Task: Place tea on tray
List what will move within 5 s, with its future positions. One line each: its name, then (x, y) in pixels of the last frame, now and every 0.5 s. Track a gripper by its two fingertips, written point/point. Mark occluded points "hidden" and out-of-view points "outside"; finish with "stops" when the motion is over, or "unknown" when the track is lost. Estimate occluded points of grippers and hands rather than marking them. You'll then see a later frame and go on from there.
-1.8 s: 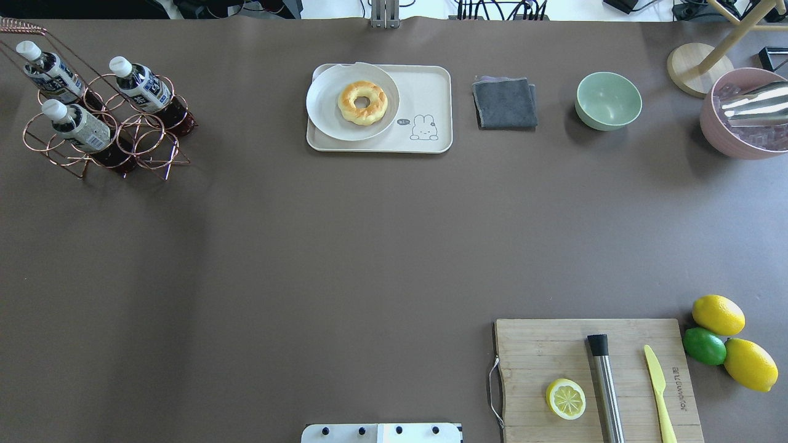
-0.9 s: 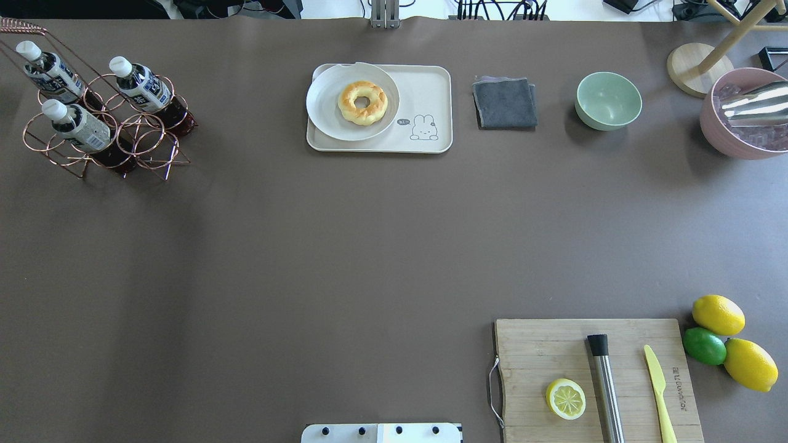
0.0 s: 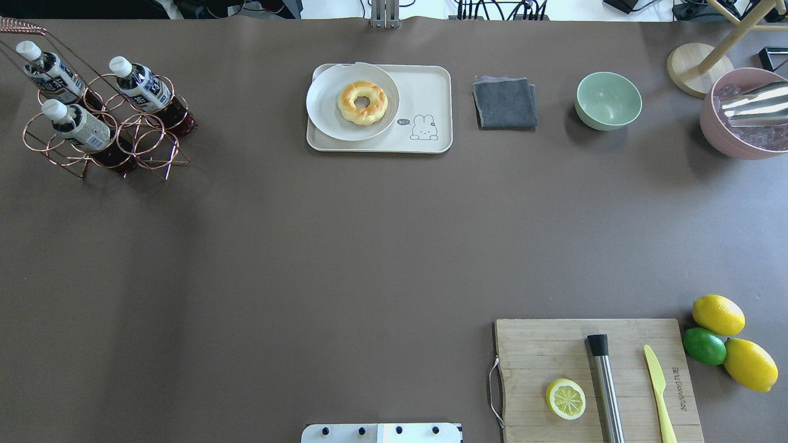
robot's left gripper: outside outside outside outside outside outside outside outside outside (1, 122)/(50, 127) (20, 109)/(68, 114)

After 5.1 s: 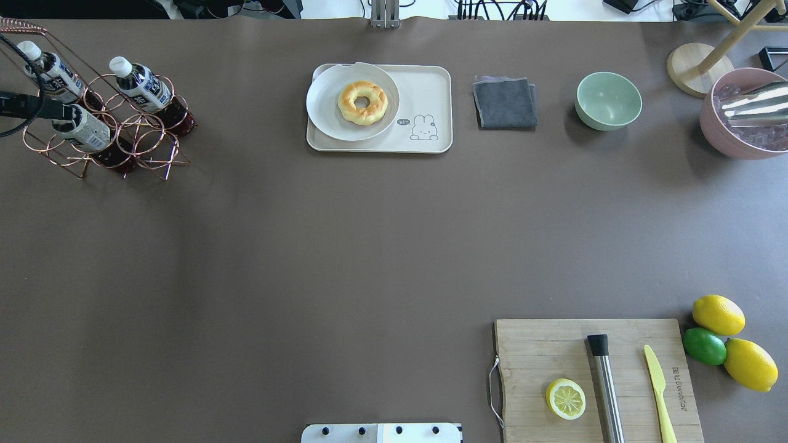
tea bottle with white cap: (91, 137) (91, 137) (91, 137) (91, 133) (74, 118) (52, 99) (63, 107) (190, 150) (316, 190) (360, 209) (369, 221)
robot's left gripper: (22, 108)/(69, 113) (28, 107)/(69, 111) (38, 110)/(72, 114) (50, 109)/(68, 111) (29, 89)/(48, 91) outside/(0, 55) outside/(2, 56) (131, 107)/(155, 105) (285, 160)/(308, 158) (355, 186)/(376, 184) (363, 198)/(384, 197)

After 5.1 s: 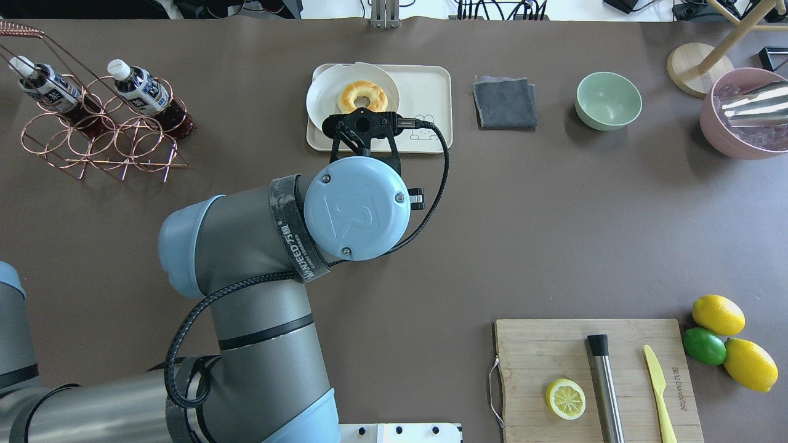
robot's left gripper: (364, 200)/(384, 199) (364, 205)/(385, 204) (363, 206)/(384, 205) (364, 207)/(384, 206) (362, 210)/(382, 210) (357, 212)/(389, 210) (321, 204)/(380, 202) (237, 167)/(297, 170) (150, 137)/(209, 144) (62, 128)/(118, 139) (20, 150)/(73, 162)
robot's right gripper: outside outside outside outside outside outside outside (766, 169)/outside (592, 172)/(643, 169) (429, 222)/(484, 223) (344, 240)/(401, 243)

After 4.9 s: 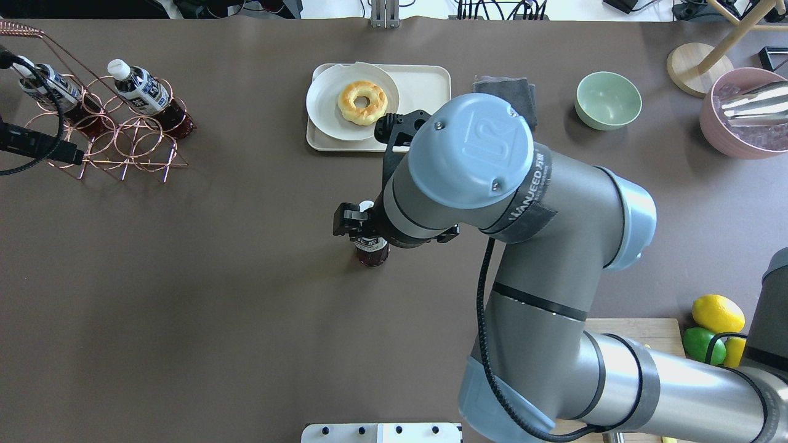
tea bottle with white cap: (371, 235) (371, 235) (370, 235) (370, 233) (369, 231) (369, 224) (391, 176) (418, 112) (431, 79) stops
robot's left gripper: (25, 145)/(78, 158) (16, 153)/(68, 165) (15, 153)/(68, 165) (15, 153)/(68, 165) (16, 153)/(69, 165) (16, 153)/(69, 165) outside/(36, 174) outside outside stops
robot's right gripper: (354, 235)/(411, 238) (341, 236)/(393, 238) (347, 223)/(392, 225) (345, 217)/(387, 218) (349, 212)/(380, 213) (353, 208)/(374, 208) (375, 155)/(396, 155) (412, 76)/(431, 77) (424, 45)/(442, 46) (424, 38)/(443, 40) (406, 31)/(454, 36)

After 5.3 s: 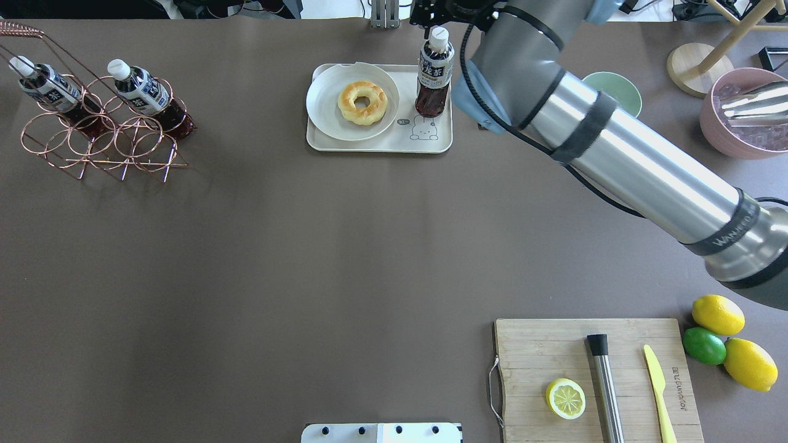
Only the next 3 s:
robot's right gripper: (429, 34)/(481, 40) (567, 87)/(620, 85) (725, 136)/(779, 126) outside outside stops

